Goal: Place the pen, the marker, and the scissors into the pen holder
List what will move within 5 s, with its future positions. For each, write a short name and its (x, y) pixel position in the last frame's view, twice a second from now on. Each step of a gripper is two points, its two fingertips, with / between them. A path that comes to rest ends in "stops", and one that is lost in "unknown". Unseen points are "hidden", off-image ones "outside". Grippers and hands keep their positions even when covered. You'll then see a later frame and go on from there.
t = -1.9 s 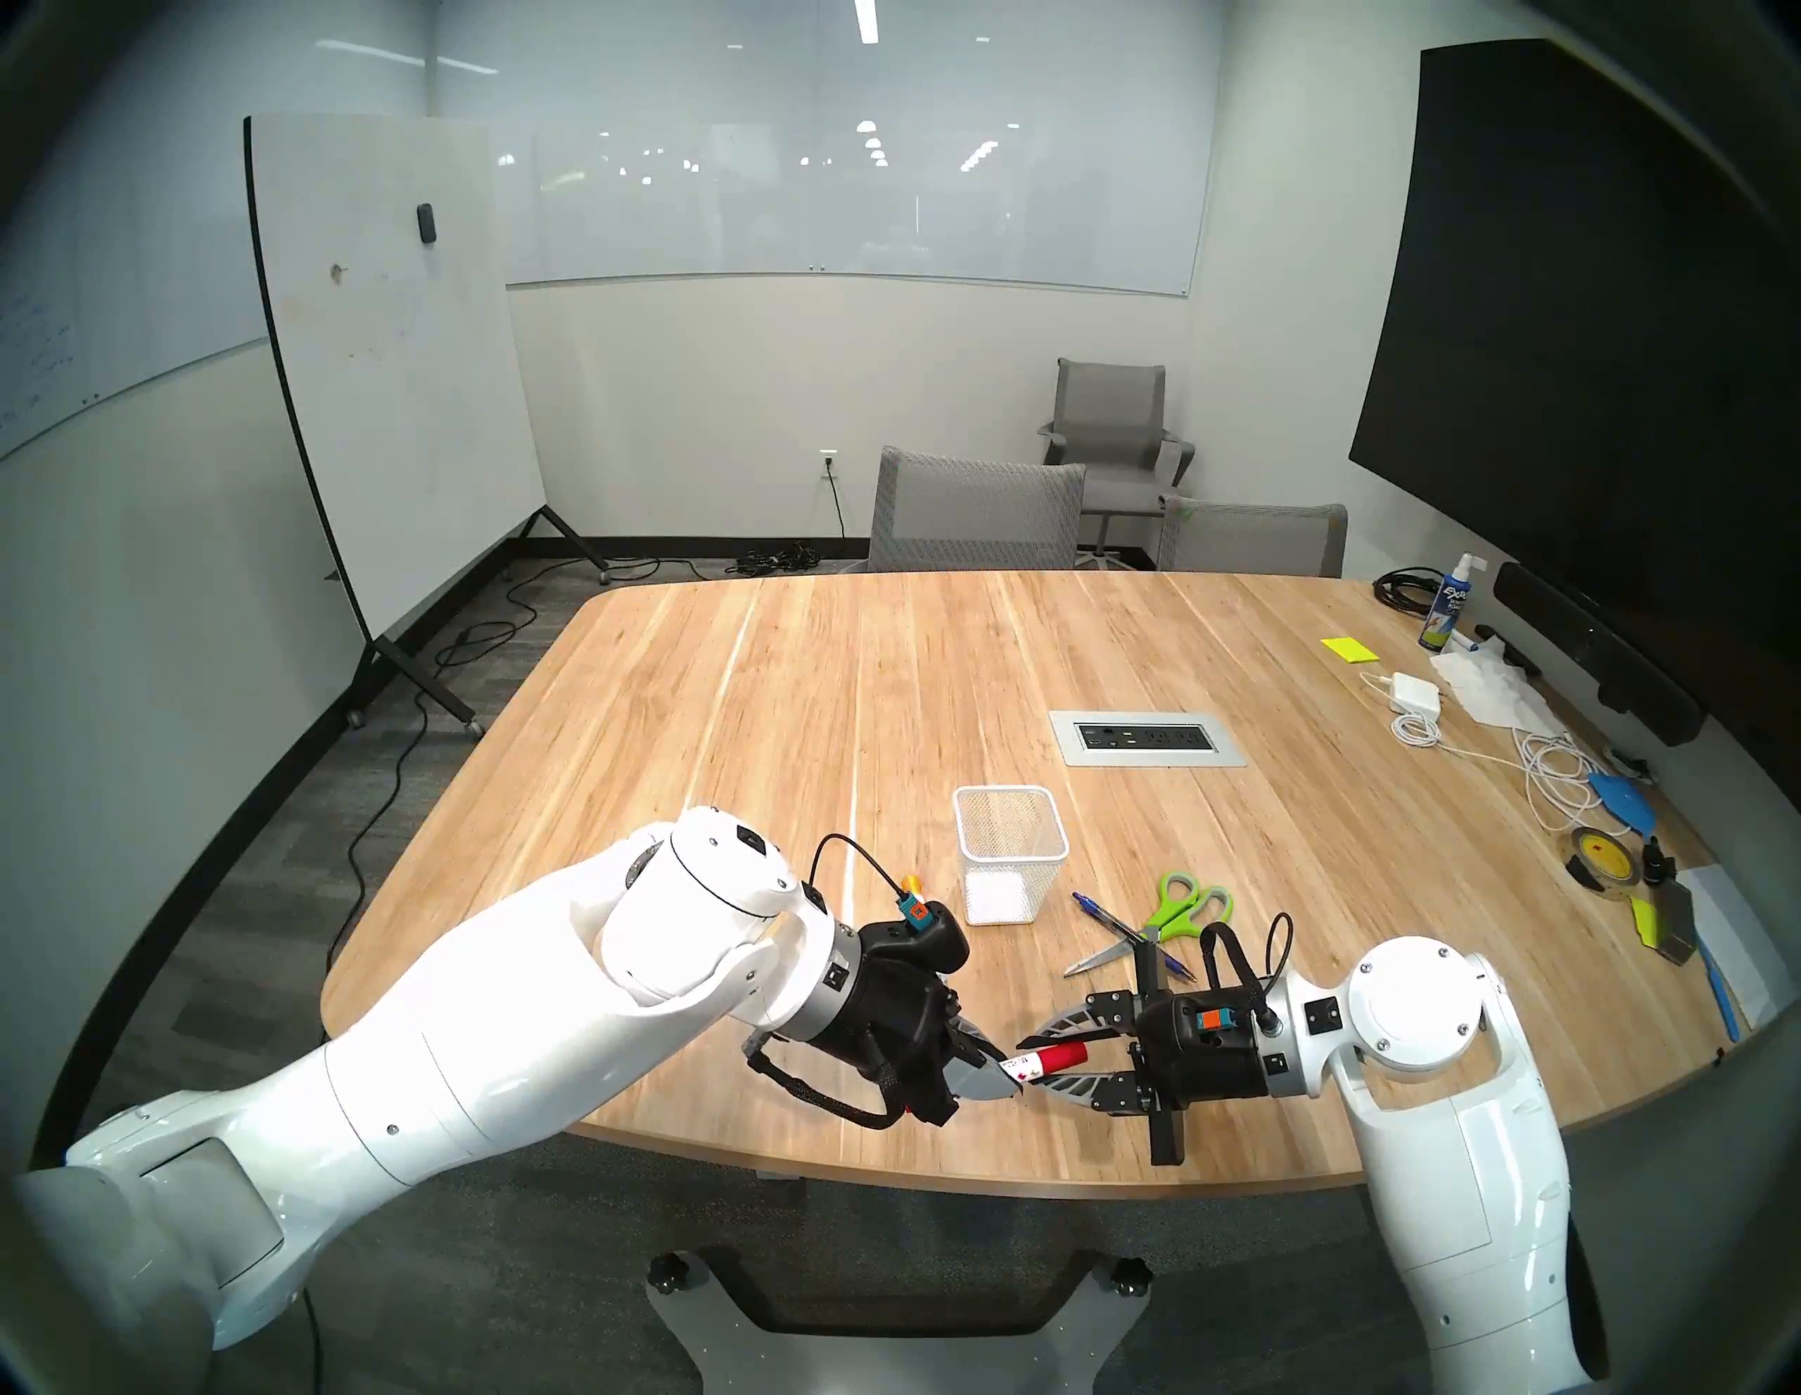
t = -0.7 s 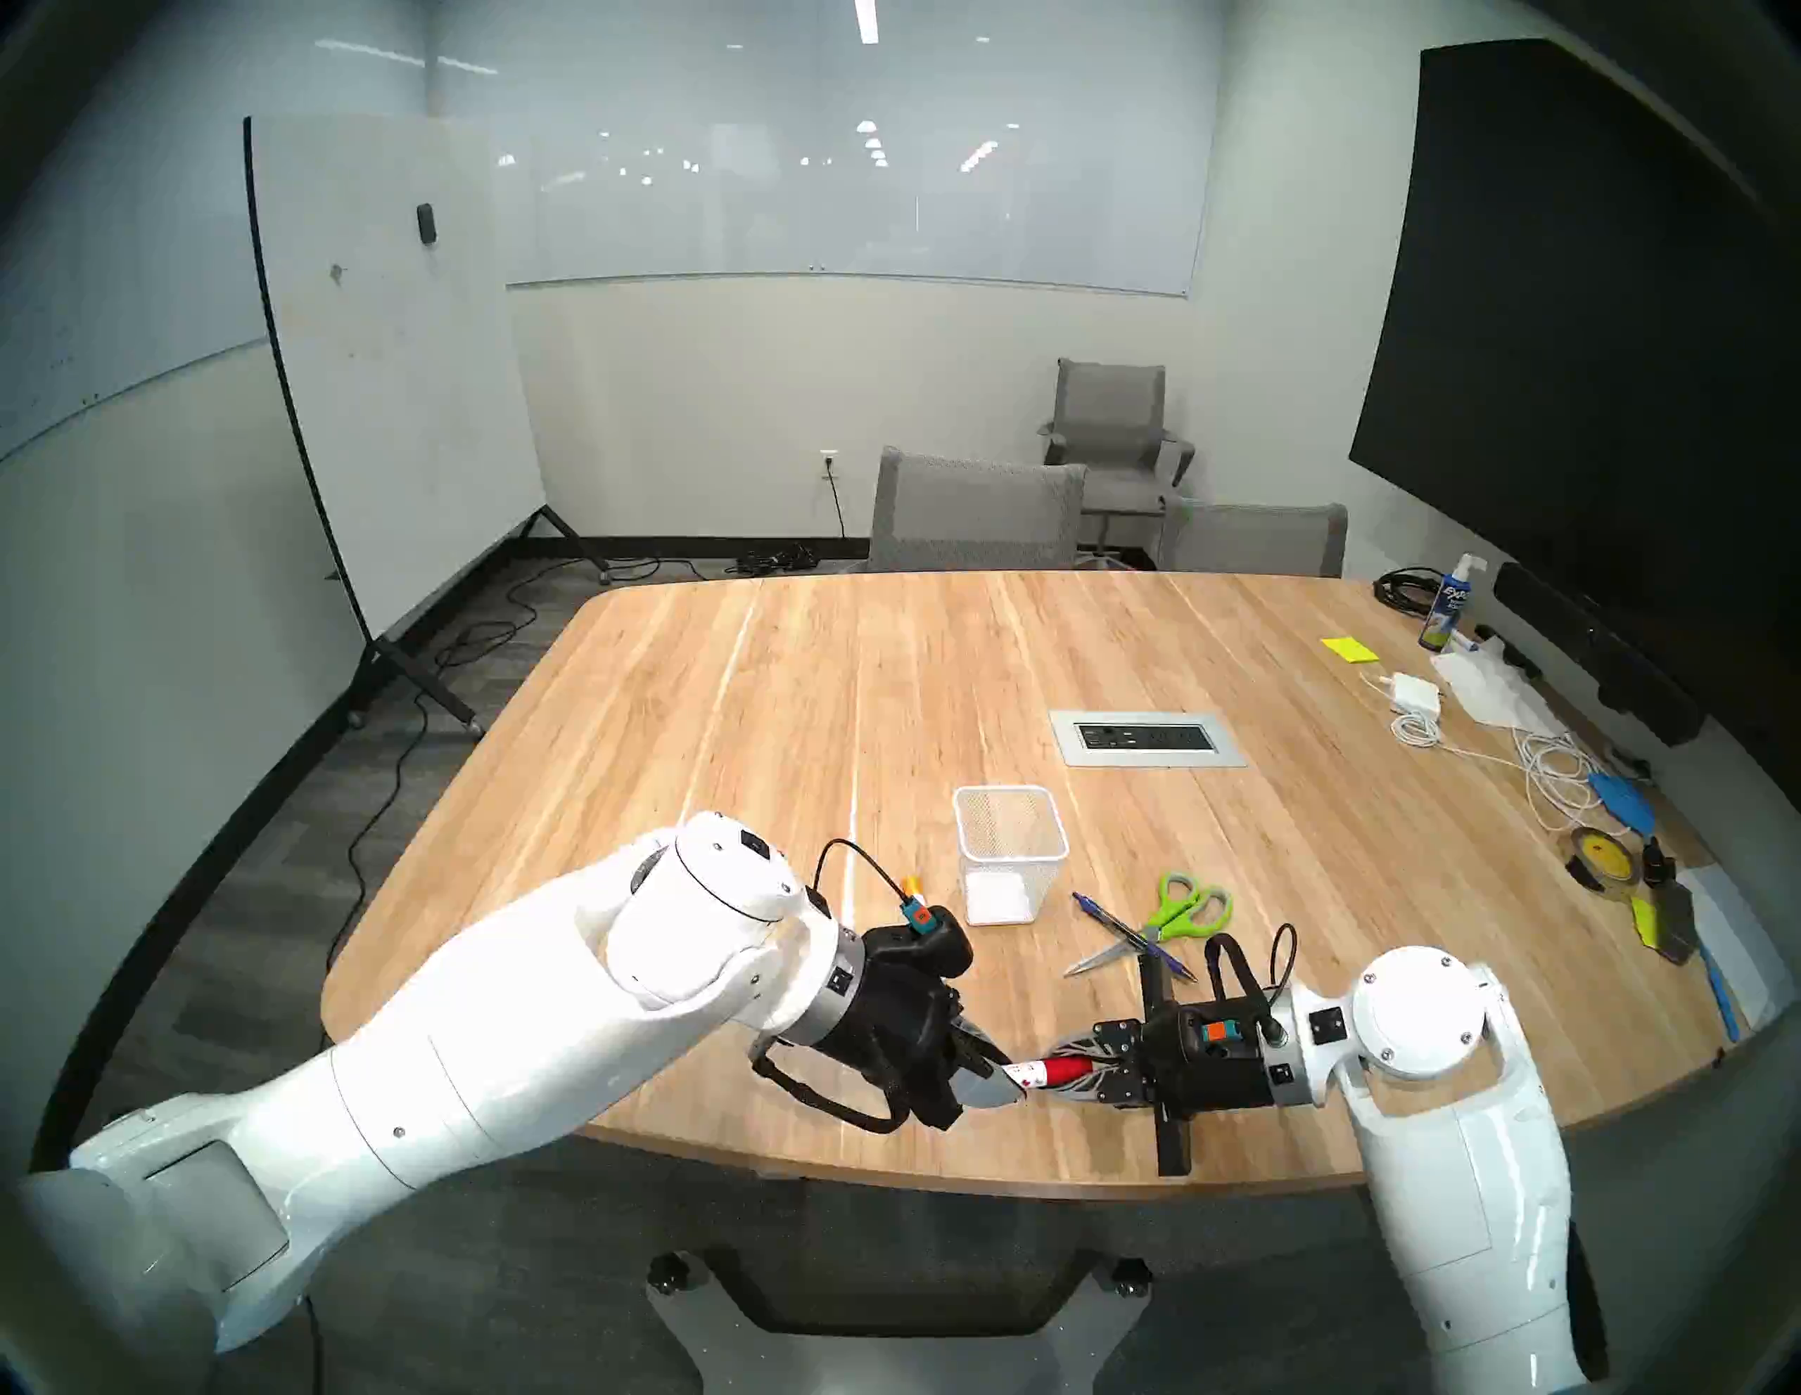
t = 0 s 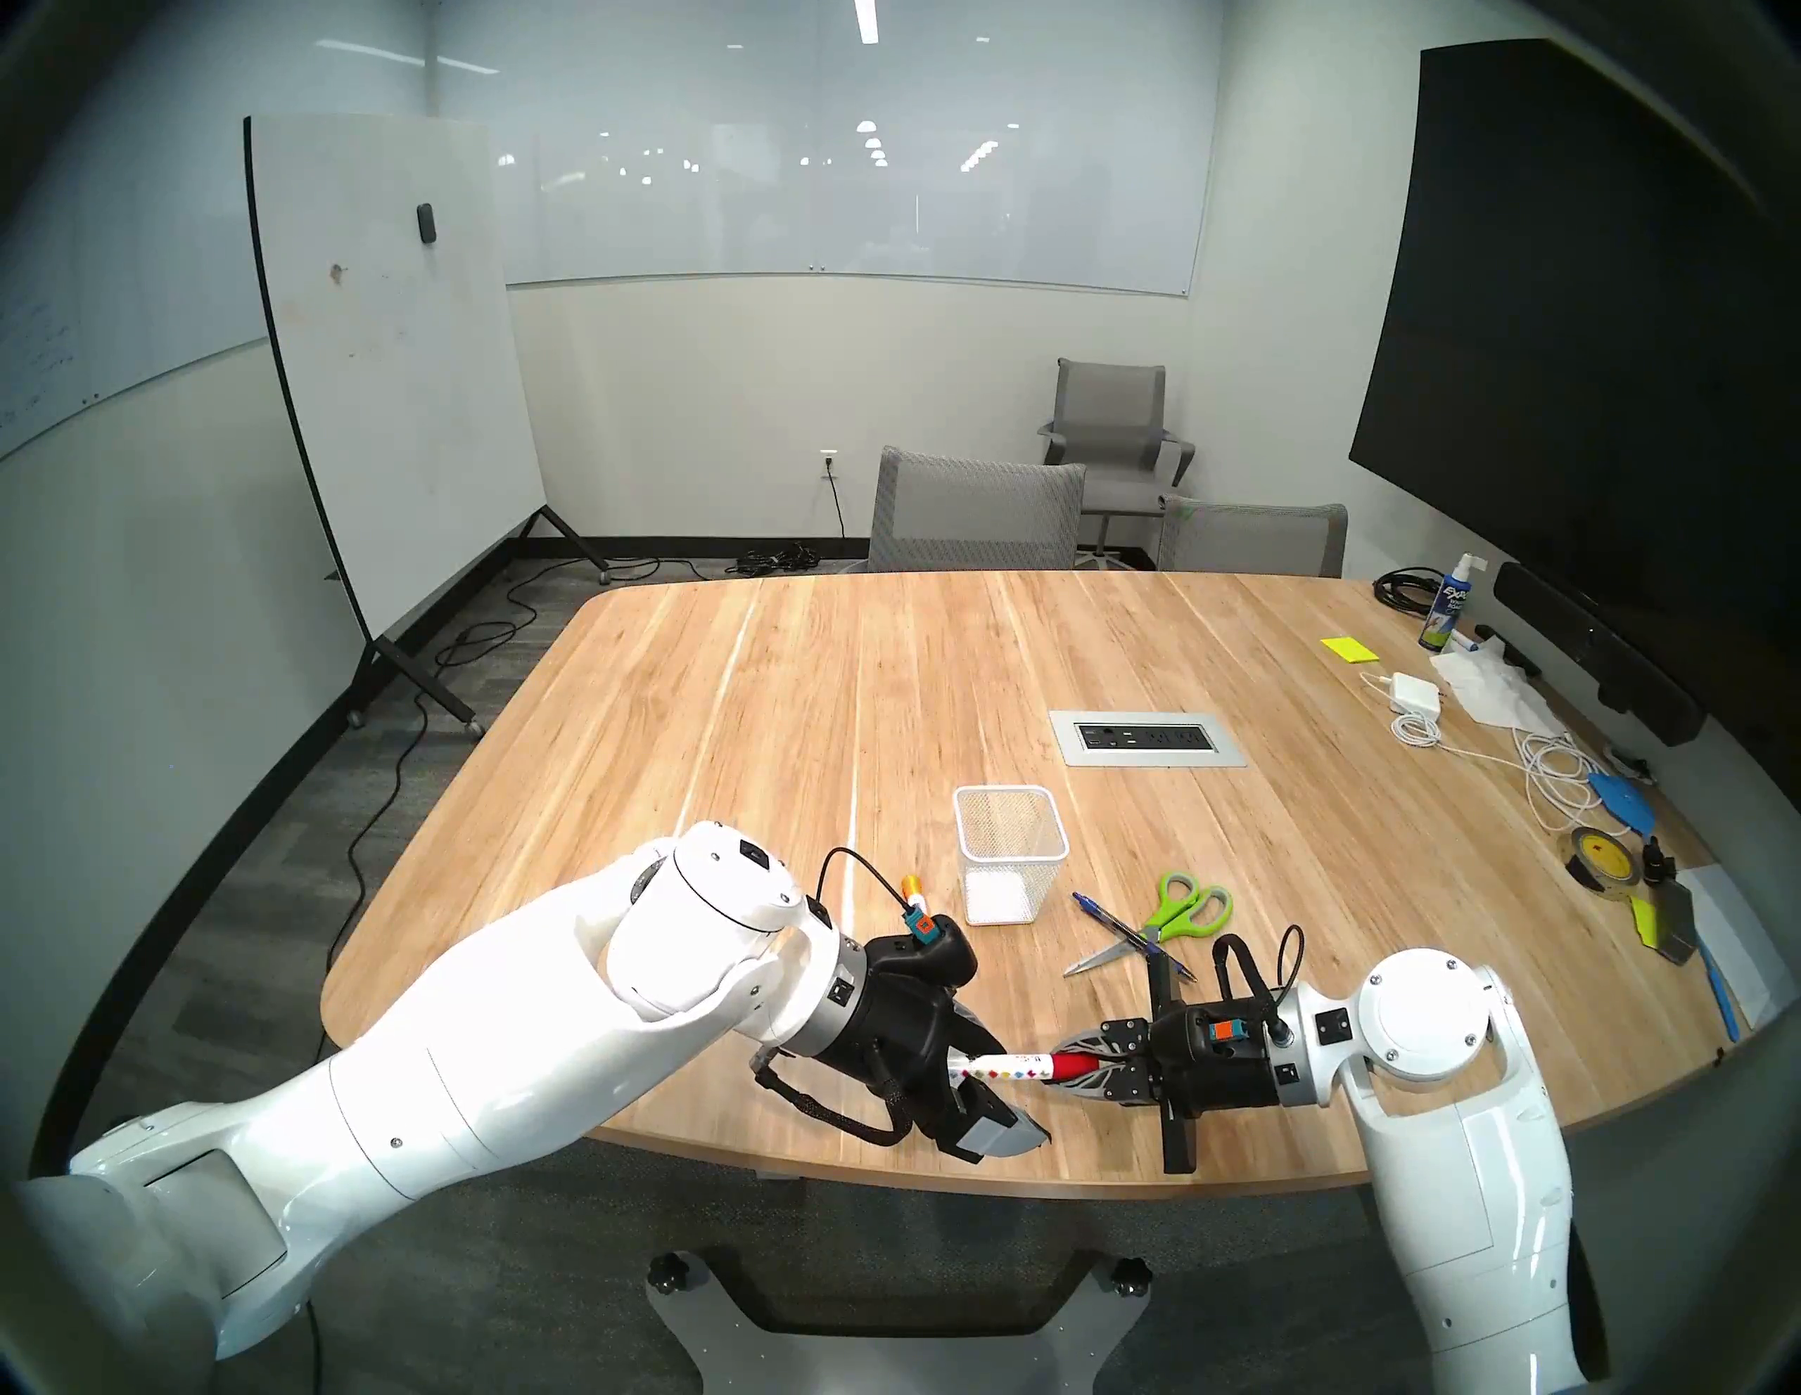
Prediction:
white marker with red cap: (1010, 1066) (1010, 1063) (1019, 1041) (1036, 1012) (1040, 1009) (1045, 1006) (1055, 998) (1069, 988) (1082, 984) stops
robot's left gripper: (1008, 1068)/(1042, 1134) (985, 1041)/(1026, 1119) (970, 1014)/(1014, 1093) (984, 969)/(1029, 1048) (997, 965)/(1042, 1047) (1000, 994)/(1041, 1079) (993, 993)/(1031, 1079) (992, 947)/(1030, 1029) (1023, 921)/(1061, 1004) (1048, 930)/(1087, 1018) (1055, 946)/(1093, 1036)
robot's right gripper: (1039, 1060)/(1039, 1071) (1041, 1057)/(1041, 1068) (1052, 1034)/(1052, 1045) (1070, 1007)/(1070, 1018) (1073, 1001)/(1073, 1012) (1079, 996)/(1080, 1006) (1089, 988)/(1089, 1000) (1105, 971)/(1106, 983) (1119, 968)/(1120, 979) (1120, 968)/(1121, 979) (1120, 950)/(1122, 961)

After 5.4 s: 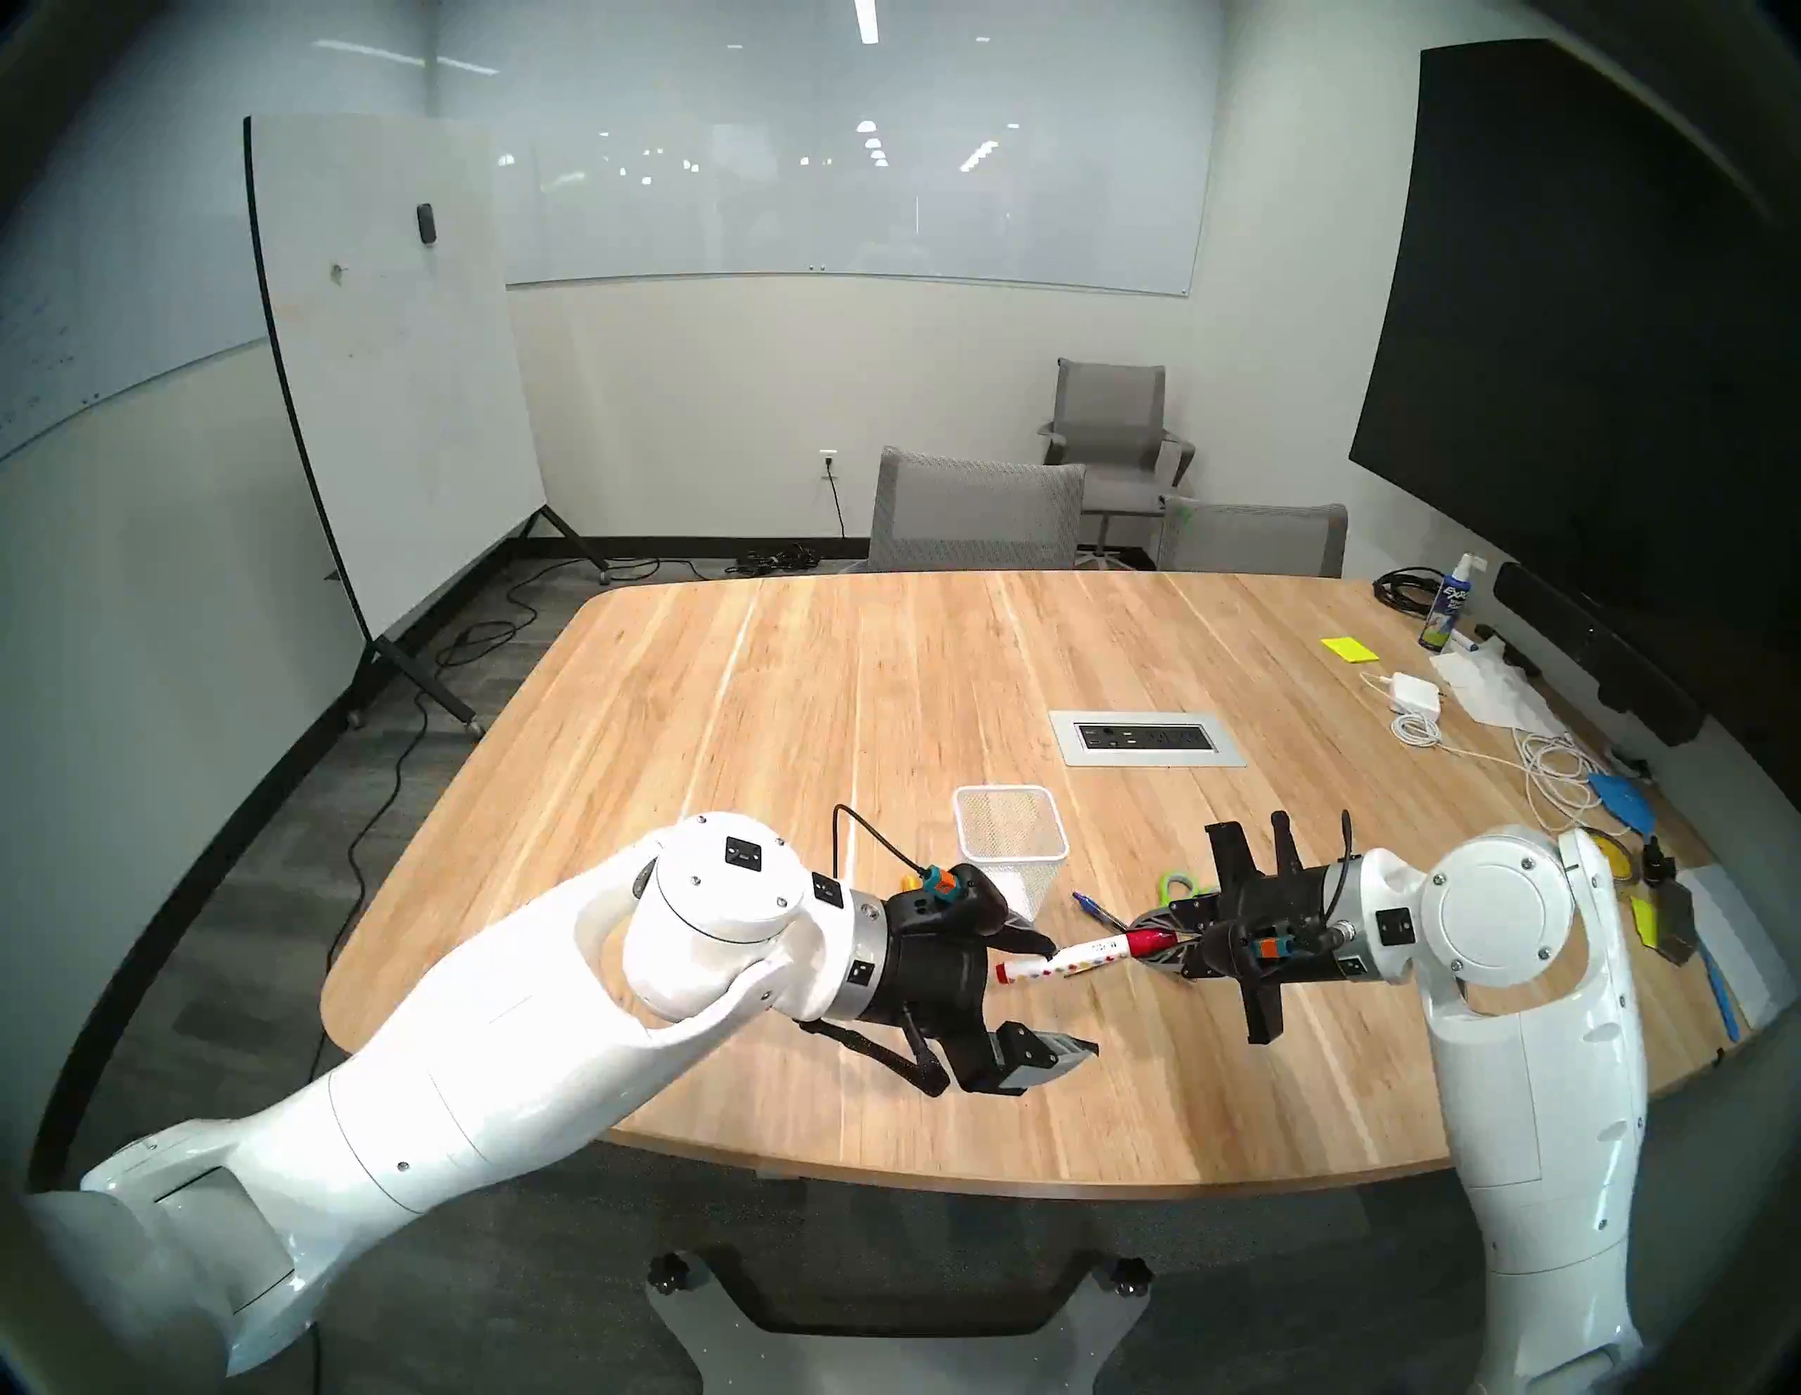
white marker with red cap: (1086, 956) (1094, 957) (1101, 958) (1109, 959) (1113, 974) (1110, 980) stops
robot's left gripper: (1056, 960)/(1093, 1051) (1056, 956)/(1091, 1047) (1055, 942)/(1088, 1032) (1063, 929)/(1094, 1019) (1071, 936)/(1102, 1024) (1084, 978)/(1103, 1035) (1097, 979)/(1109, 1017) stops
robot's right gripper: (1123, 928)/(1125, 939) (1136, 903)/(1138, 914) (1148, 901)/(1151, 911) (1145, 925)/(1149, 935) (1144, 947)/(1148, 957) (1138, 947)/(1141, 957) (1135, 949)/(1139, 959) (1138, 950)/(1142, 960) (1136, 949)/(1139, 958) (1129, 937)/(1134, 954) (1117, 912)/(1139, 982)

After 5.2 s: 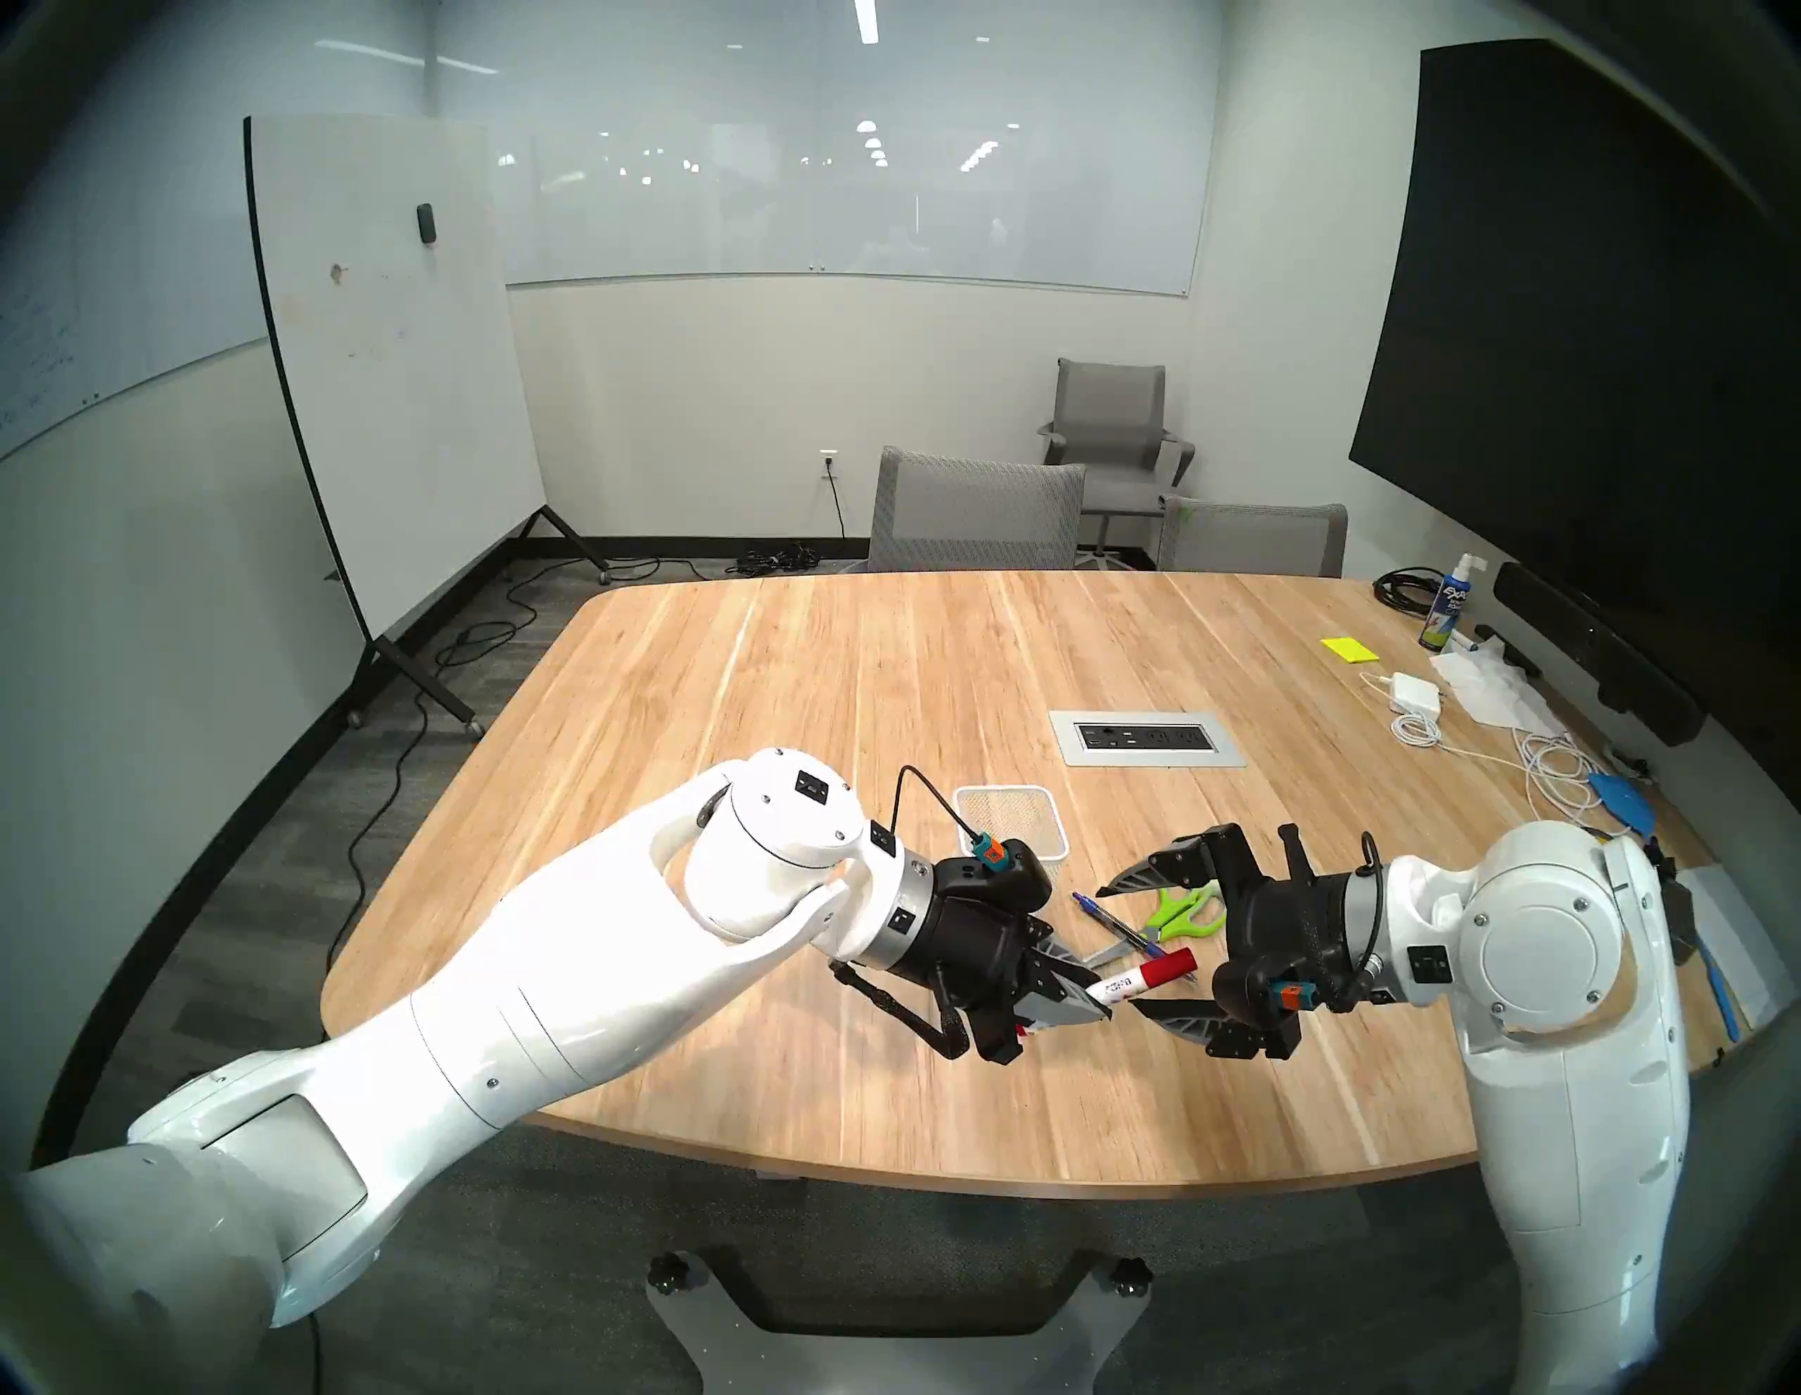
white marker with red cap: (1109, 990) (1112, 996) (1099, 992) (1083, 974) (1092, 962) (1102, 950) (1101, 947) (1098, 946) (1089, 935) (1065, 899) (1042, 860)
robot's left gripper: (1102, 998)/(1107, 1016) (1110, 1002)/(1114, 1021) (1086, 997)/(1092, 1016) (1073, 979)/(1079, 998) (1083, 959)/(1090, 978) (1090, 955)/(1097, 974) (1097, 956)/(1104, 975) (1100, 955)/(1107, 974) (1096, 947)/(1103, 966) (1067, 909)/(1075, 927) (1040, 861)/(1050, 877)
robot's right gripper: (1103, 892)/(1134, 994) (1108, 883)/(1137, 985) (1143, 889)/(1167, 993) (1165, 938)/(1166, 942) (1159, 943)/(1159, 947) (1138, 939)/(1138, 943) (1121, 929)/(1121, 933) (1116, 923)/(1116, 928) (1129, 934)/(1129, 938) (1132, 946)/(1131, 950) (1126, 963)/(1126, 967)

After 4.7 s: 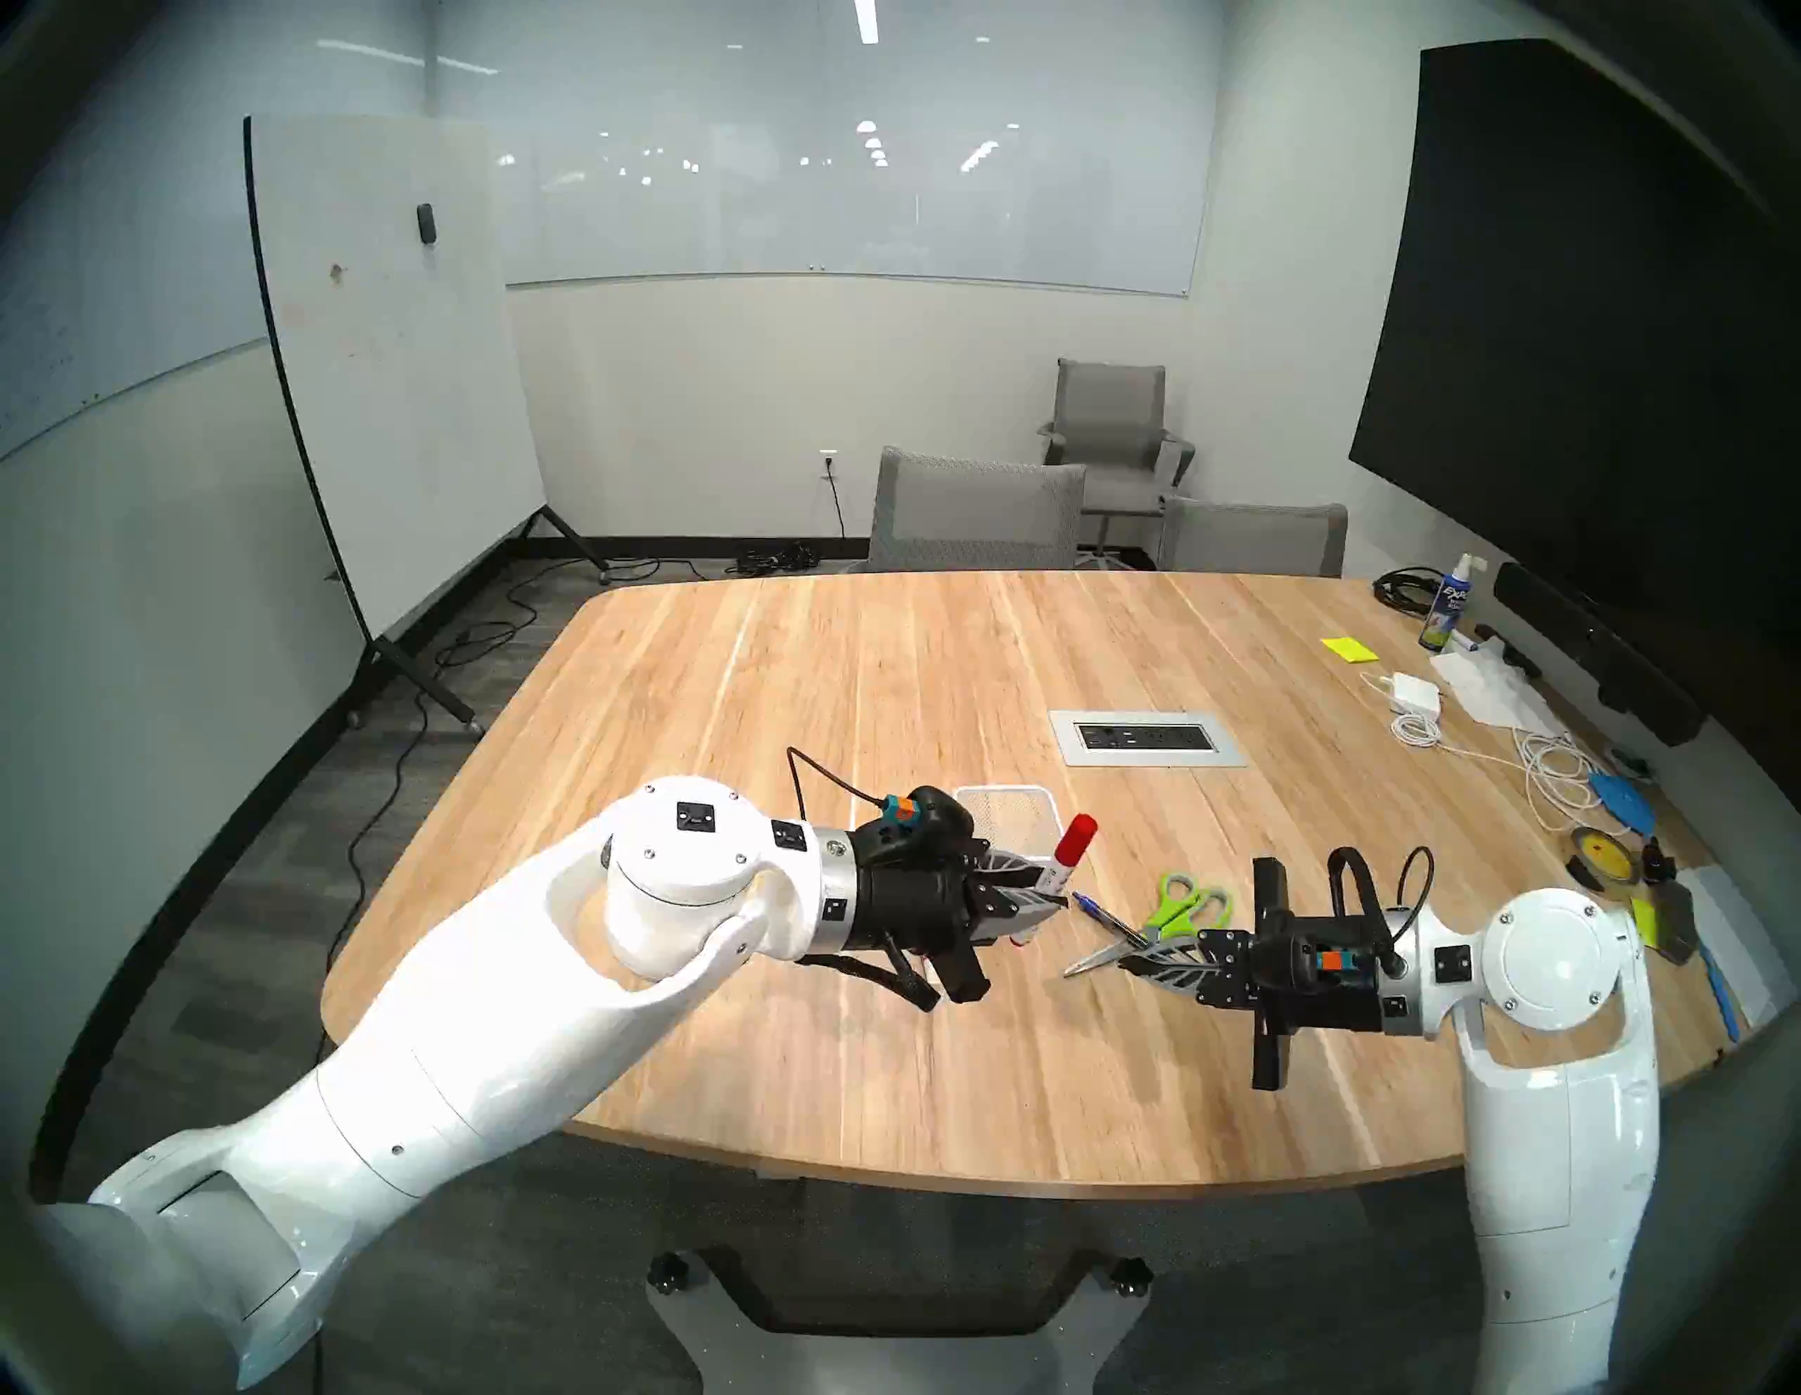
white marker with red cap: (1053, 880) (1036, 847) (1037, 835) (1025, 815) (1008, 787) (1012, 771) (1016, 771) (1025, 785) (1025, 794) (1016, 796) (1005, 796)
robot's left gripper: (1054, 885)/(1063, 902) (1041, 852)/(1051, 867) (1043, 843)/(1053, 859) (1027, 819)/(1038, 833) (1013, 787)/(1023, 799) (1018, 774)/(1029, 786) (1021, 775)/(1031, 786) (1031, 789)/(1042, 800) (1032, 805)/(1042, 816) (1020, 805)/(1029, 815) (1012, 805)/(1021, 815)
robot's right gripper: (1130, 961)/(1130, 965) (1122, 937)/(1114, 987) (1117, 919)/(1097, 1006) (1118, 907)/(1095, 992) stops

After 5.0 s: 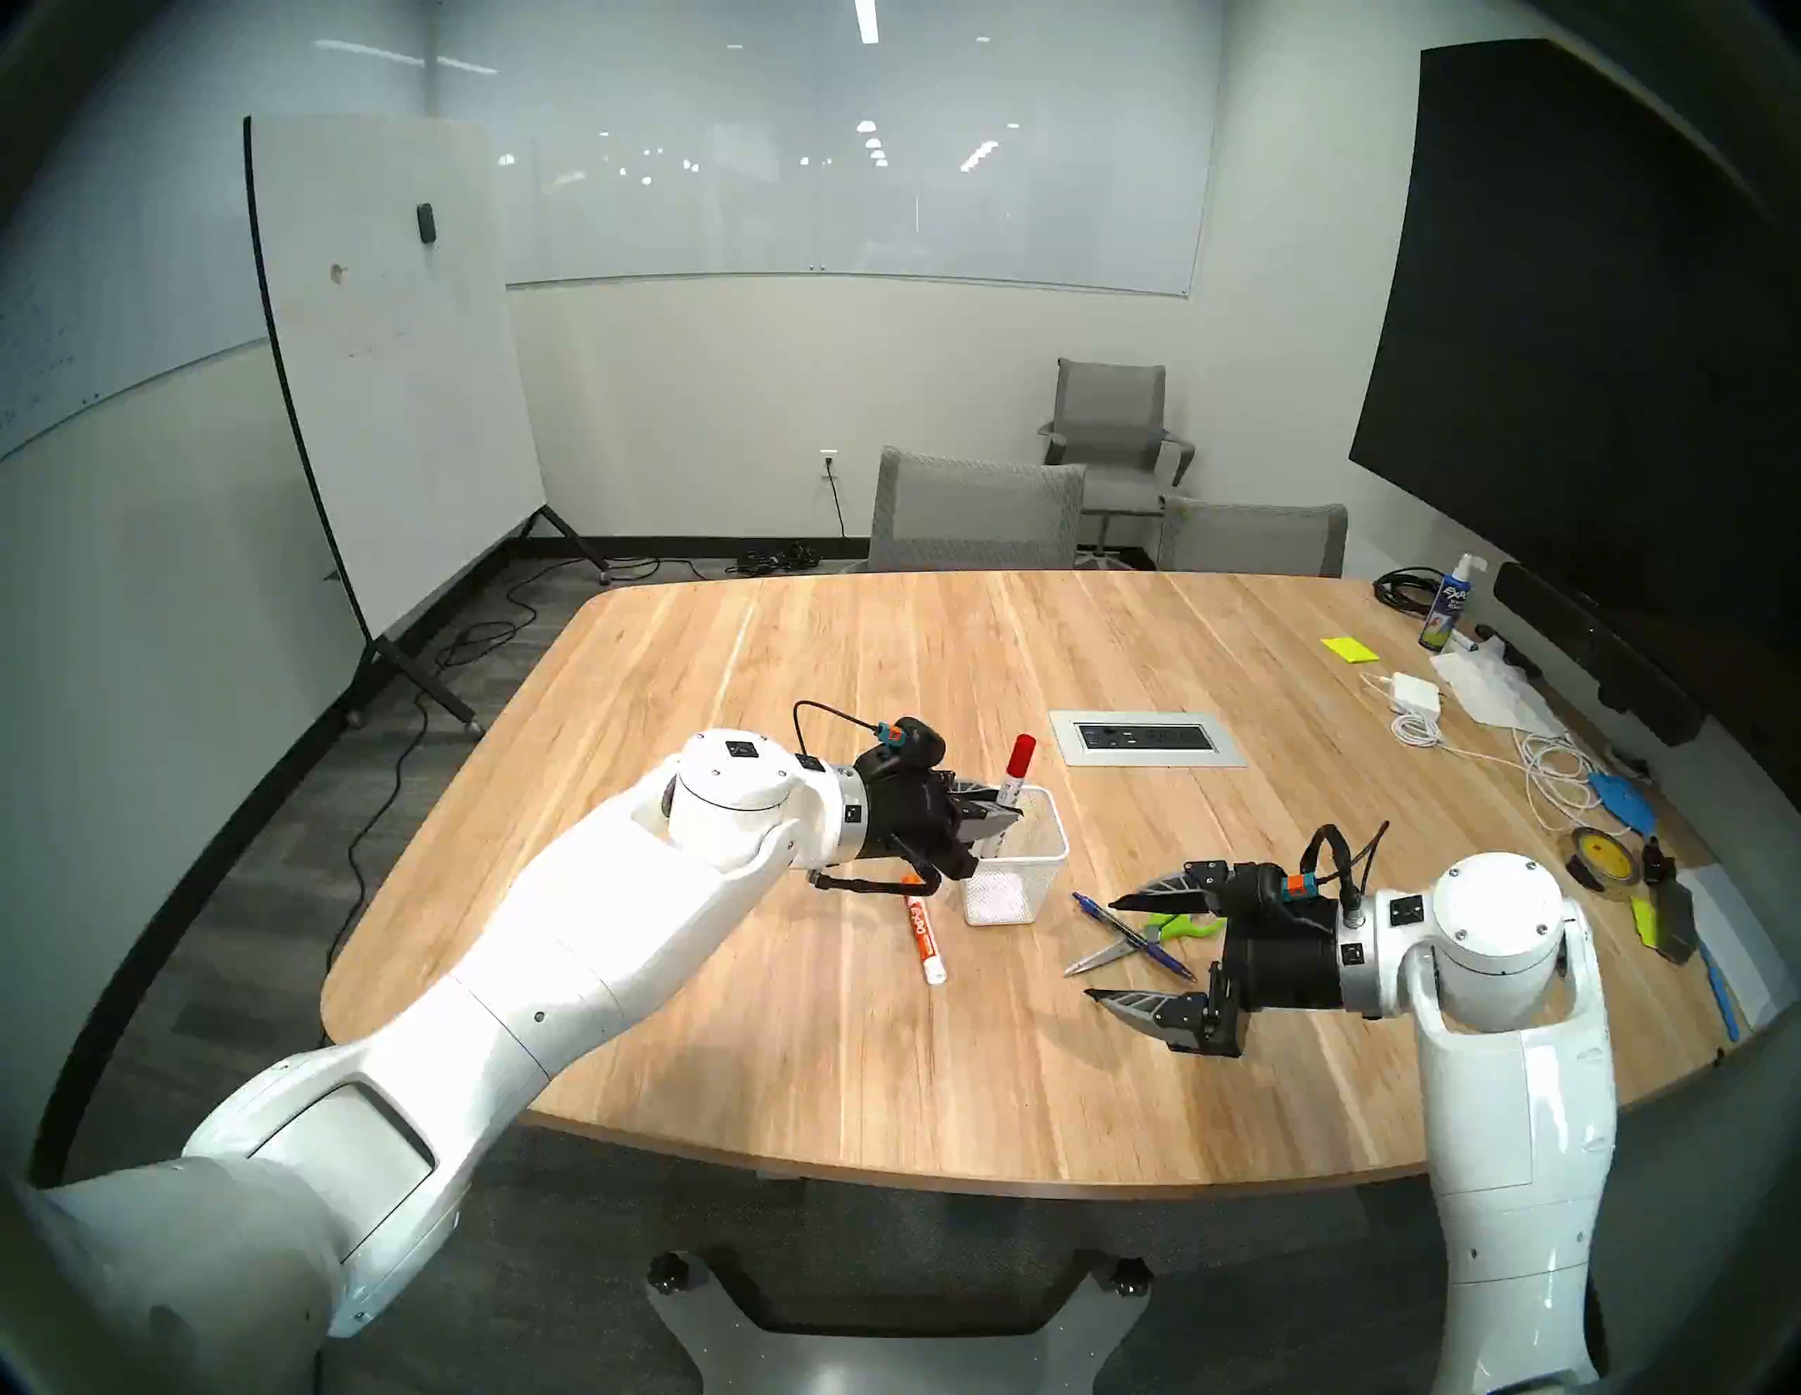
white marker with red cap: (1005, 796) (1005, 795) (1005, 793) (1013, 833) (1013, 849) stops

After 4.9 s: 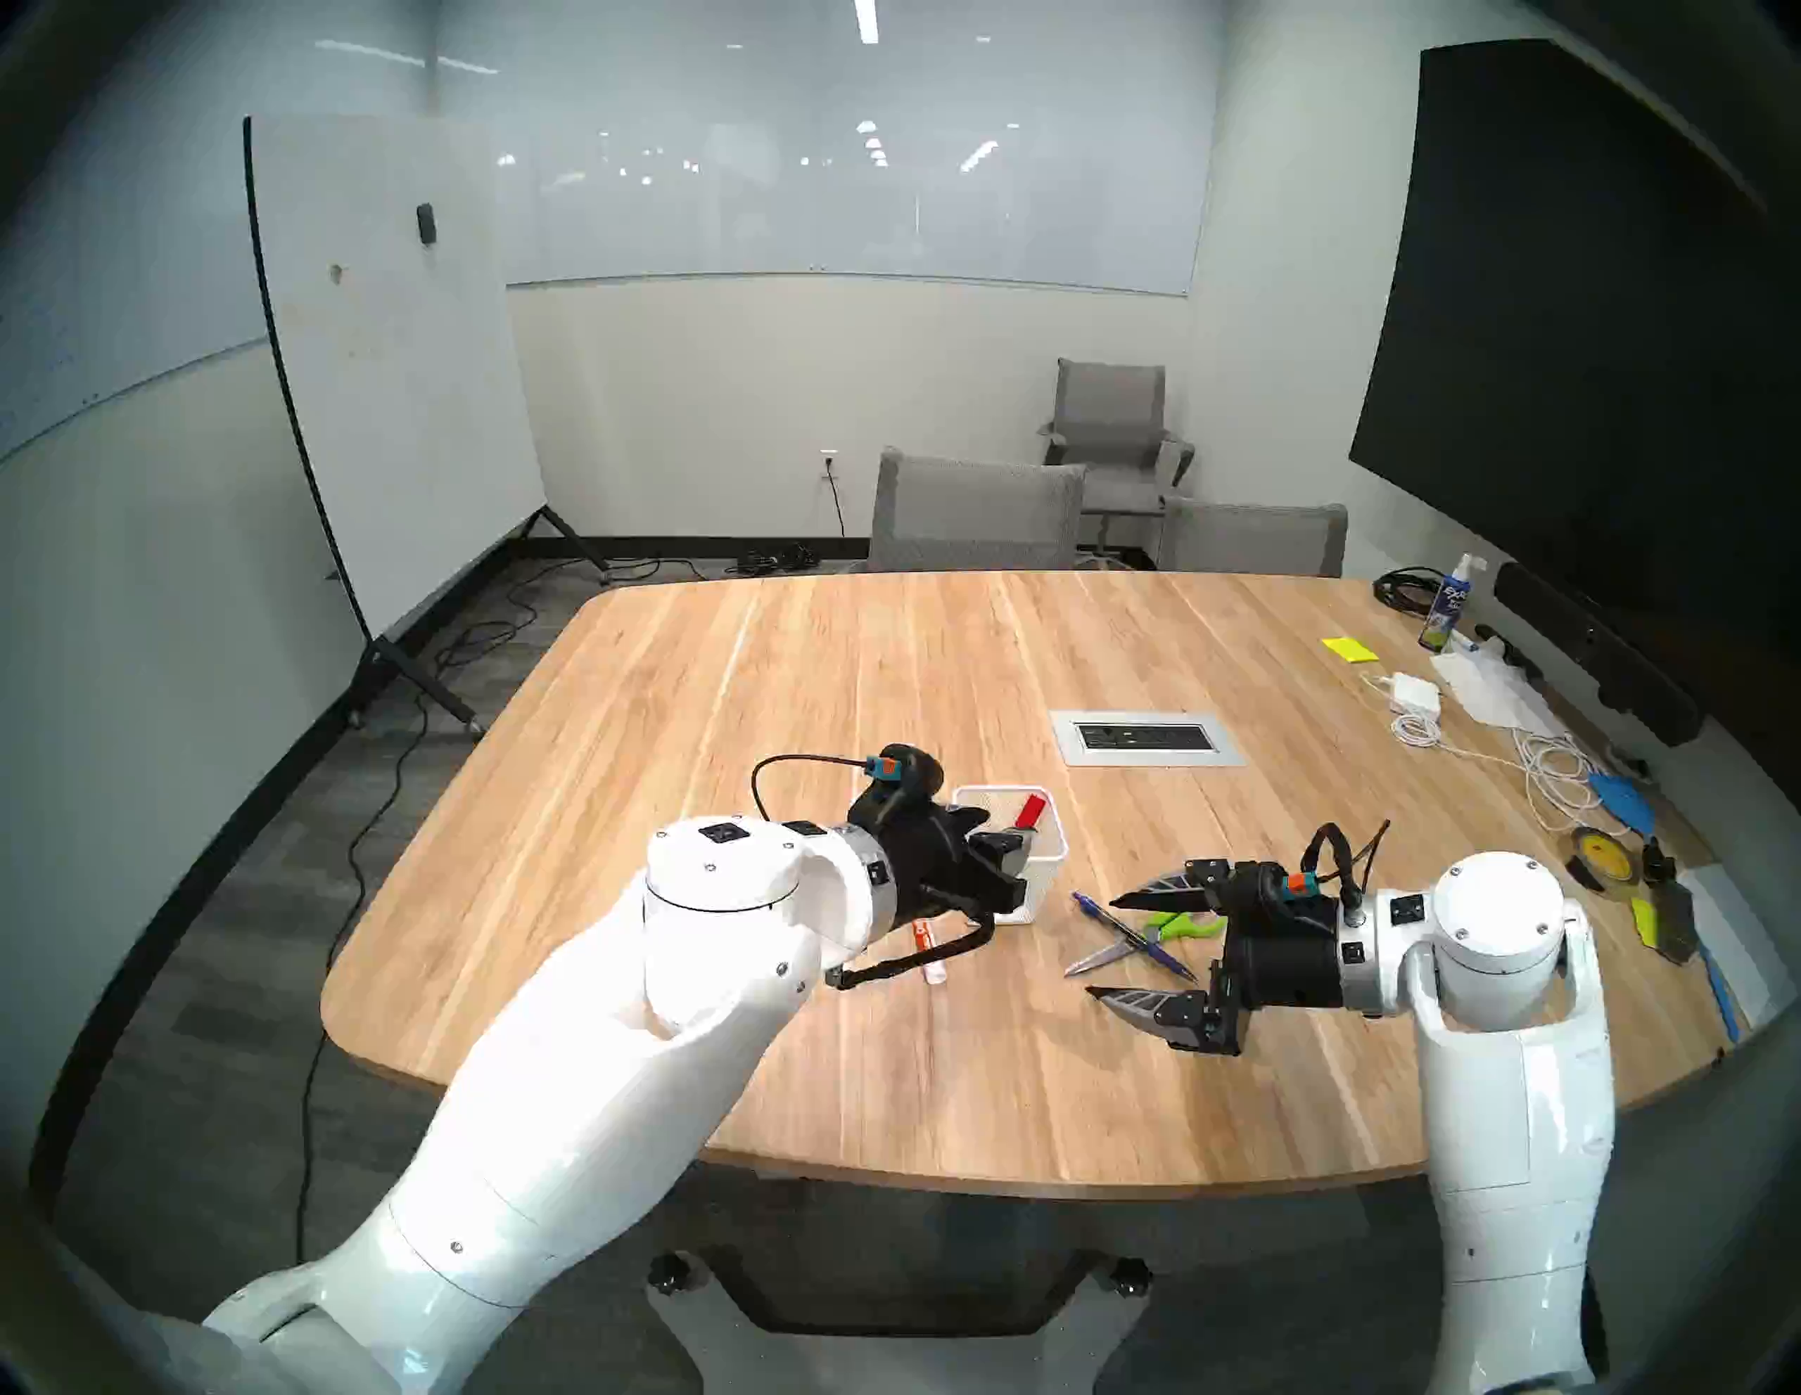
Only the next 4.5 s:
robot's left gripper: (994, 817)/(1035, 833) (971, 822)/(1044, 843) (951, 845)/(1032, 860) (948, 865)/(1029, 878) (939, 890)/(1017, 901) (904, 894)/(979, 904) (884, 912)/(955, 923) (901, 902)/(970, 914) (899, 907)/(967, 918) (900, 919)/(966, 930)

